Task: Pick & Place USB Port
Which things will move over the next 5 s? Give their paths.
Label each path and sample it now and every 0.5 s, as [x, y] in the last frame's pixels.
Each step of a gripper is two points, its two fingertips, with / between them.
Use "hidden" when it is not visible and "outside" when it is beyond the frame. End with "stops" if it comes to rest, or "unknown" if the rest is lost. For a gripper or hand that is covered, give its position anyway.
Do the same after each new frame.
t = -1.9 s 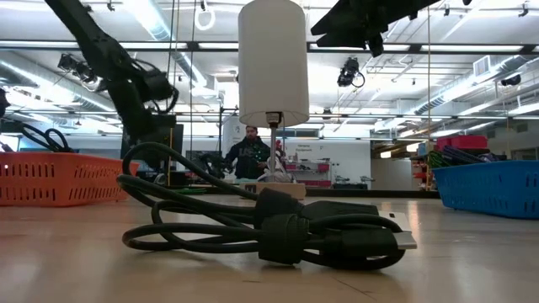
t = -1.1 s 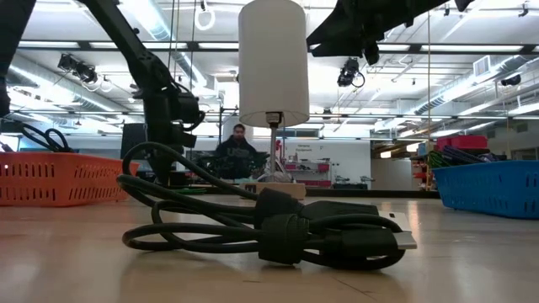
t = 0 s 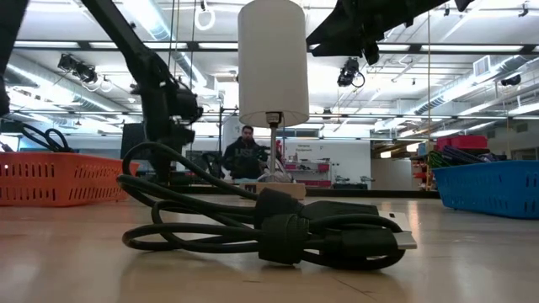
green rope bundle: [175, 190] [173, 132] [172, 75] [170, 17] [224, 20] [261, 21] [271, 24] [272, 24] [274, 23] [276, 22] [289, 20]
robot's left gripper: [164, 181]/[164, 181] [154, 114]/[155, 113] [140, 13]/[139, 10] [173, 22]/[172, 20] [224, 20]/[223, 17] [276, 3]/[276, 1] [279, 17]/[280, 15] [272, 15]/[273, 13] [281, 14]/[282, 12] [281, 15]/[282, 11] [278, 18]/[279, 15]
robot's right gripper: [307, 43]/[313, 53] [307, 43]/[313, 53] [307, 42]/[313, 53] [305, 36]/[311, 47] [299, 11]/[303, 26] [282, 8]/[286, 23] outside/[284, 14] [282, 0]/[284, 16] outside/[284, 1] outside outside

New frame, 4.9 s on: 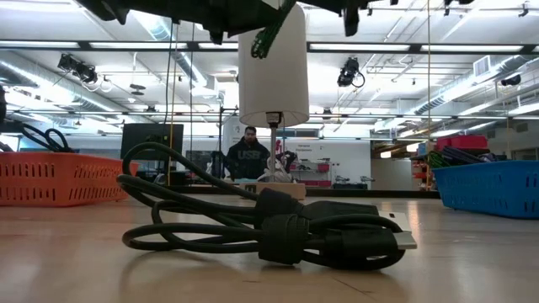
green rope bundle: [278, 19] [333, 25] [450, 73] [502, 107] [506, 122] [499, 137] [487, 153] [483, 157] stops
robot's left gripper: [278, 19]/[280, 16] [271, 15]/[273, 13] [270, 23]/[271, 20] [269, 26]/[271, 24] [269, 27]/[271, 25] [268, 30]/[270, 28] [268, 31]/[270, 29] [268, 30]/[270, 28] [236, 41]/[232, 35] [260, 73]/[242, 41] [281, 169]/[262, 155]
robot's right gripper: outside [332, 9]/[332, 9] [438, 67]/[438, 67] [482, 103]/[482, 103] [489, 118]/[489, 118] [486, 129]/[487, 129] [464, 135]/[471, 136] [438, 119]/[448, 122] [366, 52]/[370, 66] [357, 48]/[362, 59] [358, 48]/[362, 59]

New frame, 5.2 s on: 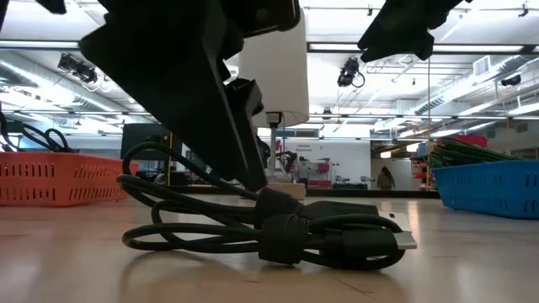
black coiled USB cable: [259, 202] [258, 206] [275, 159] [291, 112] [237, 101] [149, 100] [120, 115] [90, 129] [70, 141] [65, 149] [61, 155]
black coiled USB cable: [273, 238] [271, 238] [287, 193] [303, 147] [299, 207] stops
robot's left gripper: [261, 189]/[240, 177] [242, 233]/[225, 228] [277, 189]/[277, 188] [283, 107]/[283, 107] [235, 101]/[235, 101] [152, 99]/[152, 99] [88, 125]/[88, 125] [84, 134]/[84, 134] [73, 135]/[77, 135] [106, 128]/[111, 127] [199, 60]/[194, 53]
robot's right gripper: [359, 49]/[362, 60] [360, 51]/[363, 62] [362, 54]/[365, 64] [365, 59]/[368, 68] [366, 64]/[370, 71] [368, 67]/[372, 73] [368, 67]/[371, 72] [369, 67]/[371, 72] [368, 67]/[371, 72] [367, 67]/[371, 72] [365, 64]/[369, 70]

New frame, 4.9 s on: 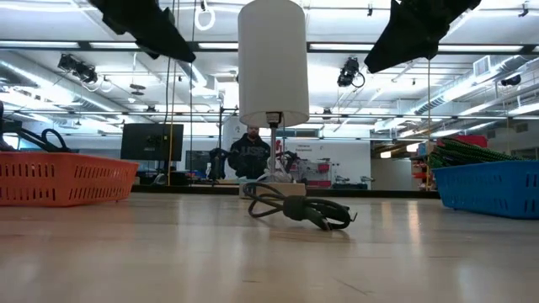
black coiled USB cable: [299, 207] [299, 207] [299, 207] [299, 207] [299, 207] [296, 208] [297, 209] [296, 208] [246, 171] [167, 122] [116, 111]
robot's left gripper: [194, 62]/[190, 55] [222, 68]/[214, 61] [282, 108]/[271, 103] [296, 134]/[277, 132] [306, 165]/[289, 166] [304, 205]/[287, 210] [297, 210]/[288, 211] [294, 208]/[294, 208] [240, 167]/[240, 167] [172, 104]/[172, 104] [87, 120]/[87, 120]
robot's right gripper: [366, 65]/[370, 71] [361, 58]/[365, 65] [358, 55]/[363, 63] [359, 56]/[363, 63] [358, 55]/[363, 62] [358, 55]/[363, 62] [357, 60]/[362, 67] [357, 64]/[361, 70] [359, 66]/[363, 72] stops

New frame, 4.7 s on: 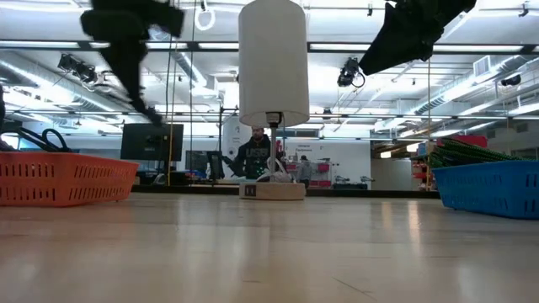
black coiled USB cable: [133, 103] [104, 117] [75, 132] [52, 143] stops
robot's left gripper: [141, 101]/[141, 101] [76, 125]/[76, 125] [78, 135]/[82, 135] [72, 122]/[74, 122] outside outside outside outside outside outside outside
robot's right gripper: [360, 68]/[365, 74] [360, 68]/[364, 73] [360, 68]/[364, 72] [360, 68]/[364, 72] [359, 67]/[364, 73] [359, 66]/[365, 74] [360, 65]/[366, 76] [352, 61]/[358, 73] [350, 57]/[356, 70] [350, 57]/[356, 70] [338, 36]/[343, 51]

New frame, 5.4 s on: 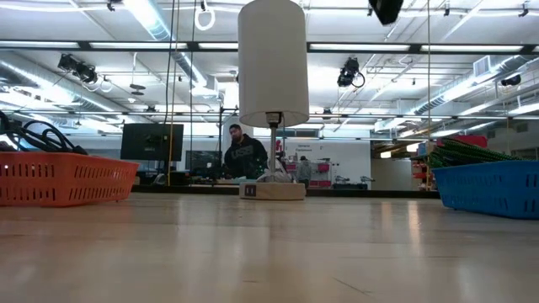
pink rope bundle: hidden hidden hidden hidden [310, 3] [377, 43] [444, 82] [474, 109] [479, 127] [483, 145] [463, 153]
robot's right gripper: outside outside outside outside outside [397, 2]/[397, 3] [450, 73]/[450, 73] [480, 83]/[481, 84] [508, 108]/[509, 109] [491, 100]/[497, 105] [469, 90]/[476, 96]

